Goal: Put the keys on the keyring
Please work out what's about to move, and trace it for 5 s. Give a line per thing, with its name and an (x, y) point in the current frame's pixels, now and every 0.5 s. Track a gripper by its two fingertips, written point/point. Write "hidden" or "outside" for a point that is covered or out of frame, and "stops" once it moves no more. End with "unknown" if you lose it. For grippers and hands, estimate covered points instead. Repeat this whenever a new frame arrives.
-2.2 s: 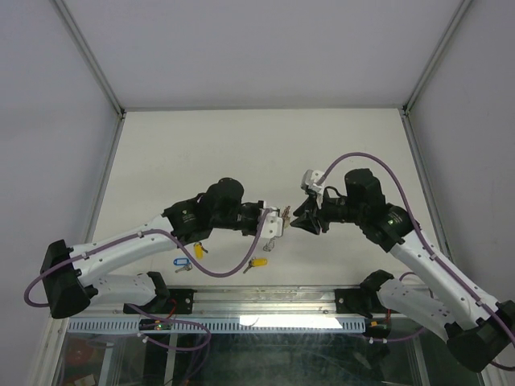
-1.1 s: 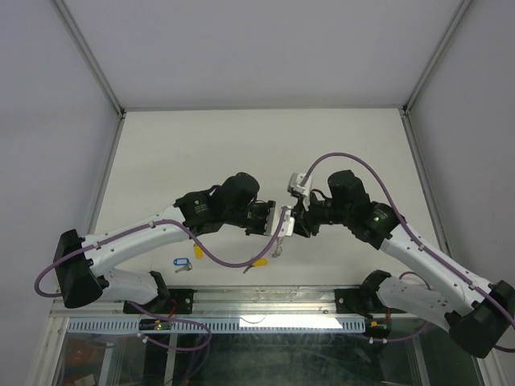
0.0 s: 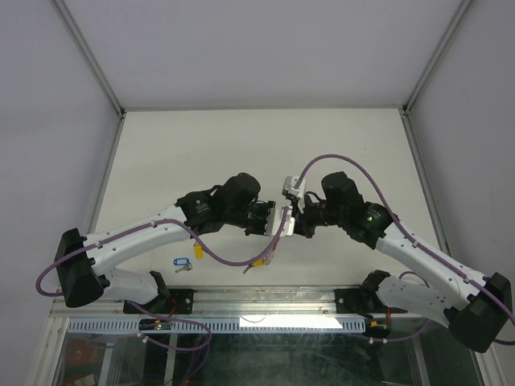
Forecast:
metal keyring holder with red handle: (275, 241) (287, 241) (289, 235) (289, 229) stops
key with yellow tag: (256, 264) (256, 264) (256, 264) (256, 264) (256, 264) (256, 264) (256, 264) (257, 260) (262, 242) (262, 231) (264, 226)
robot's left gripper: (279, 226)/(278, 227) (280, 222)/(278, 232) (269, 224)/(272, 233) (252, 233)/(262, 238) (247, 250)/(256, 253) (250, 255)/(256, 257) (251, 260)/(256, 261) (254, 260)/(255, 260) (263, 240)/(264, 240) (267, 225)/(268, 225) (261, 213)/(262, 214)
robot's right gripper: (279, 227)/(279, 227) (286, 228)/(286, 228) (291, 225)/(291, 225) (295, 221)/(295, 221) (296, 221)/(296, 221) (295, 222)/(295, 222) (295, 222)/(295, 222) (295, 222)/(295, 222) (295, 222)/(295, 222) (295, 224)/(295, 224) (293, 226)/(293, 226)

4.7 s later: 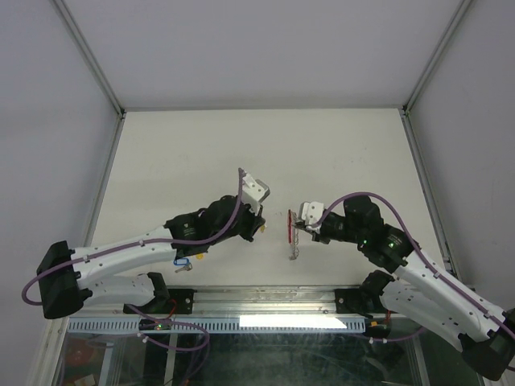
metal keyring holder with red handle: (293, 232) (292, 230) (291, 227) (287, 232) (285, 236) (280, 240) (279, 242) (279, 245) stops
key with yellow tag: (262, 228) (266, 224) (270, 221) (272, 216) (272, 216) (271, 218) (271, 222) (270, 224) stops
robot's left gripper: (264, 221)/(264, 221) (265, 214)/(266, 215) (272, 220)/(273, 222) (275, 219)/(275, 220) (273, 217)/(274, 218) (269, 223)/(269, 224) (272, 232)/(273, 233) stops
robot's right gripper: (295, 225)/(295, 225) (291, 220)/(291, 220) (291, 219)/(291, 219) (289, 222)/(289, 222) (284, 229)/(284, 229) (280, 233)/(280, 233) stops

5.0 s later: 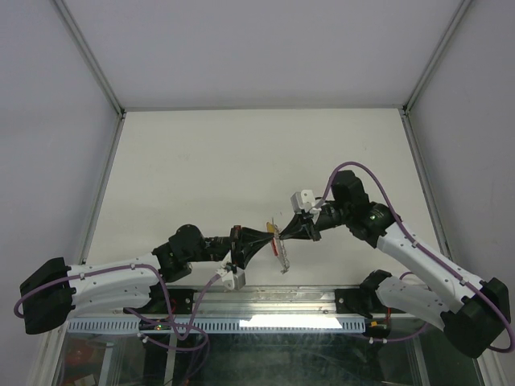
key with yellow tag: (270, 227) (270, 227) (272, 232) (273, 233) (274, 234) (275, 235) (276, 236) (275, 232) stops

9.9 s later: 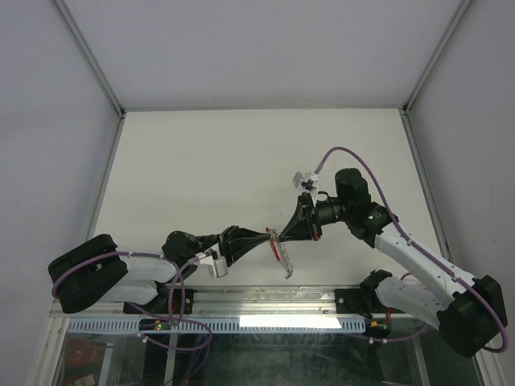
metal keyring holder with red handle: (280, 250) (279, 250) (279, 250) (278, 250) (279, 249) (280, 248) (280, 244) (282, 237) (284, 230) stops
key with yellow tag: (273, 236) (273, 236) (273, 237) (274, 238) (274, 239) (274, 239) (275, 241) (273, 261) (267, 295) (266, 301) (266, 301)
robot's left gripper: (271, 236)/(271, 237) (272, 235)/(272, 237) (272, 237)/(272, 238) (272, 238)/(272, 239) (273, 239)/(273, 240) (273, 238)/(273, 239) (273, 237)/(273, 238) (273, 239)/(273, 241) (264, 227)/(264, 228) (260, 223)/(261, 226) (240, 216)/(252, 222)
robot's right gripper: (279, 238)/(279, 238) (278, 239)/(278, 239) (277, 238)/(277, 238) (277, 237)/(277, 237) (278, 236)/(278, 236) (279, 234)/(279, 234) (280, 230)/(280, 230) (280, 222)/(280, 222) (284, 217)/(284, 217) stops

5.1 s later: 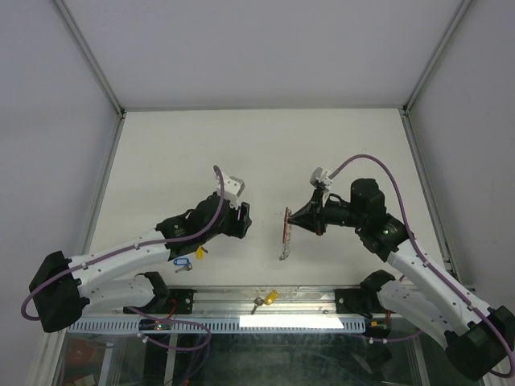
key with yellow tag: (200, 251) (200, 251) (200, 251) (198, 251) (195, 252) hidden (247, 215) (265, 222) (267, 222) stops
robot's left gripper: (234, 215)/(250, 221) (195, 226)/(214, 223) (189, 241)/(201, 238) (194, 242)/(198, 241) (196, 241)/(198, 240) (220, 211)/(221, 211) (250, 202)/(251, 203) (267, 211)/(267, 212) (270, 209)/(270, 211) (275, 213)/(275, 215) (275, 213)/(275, 214)

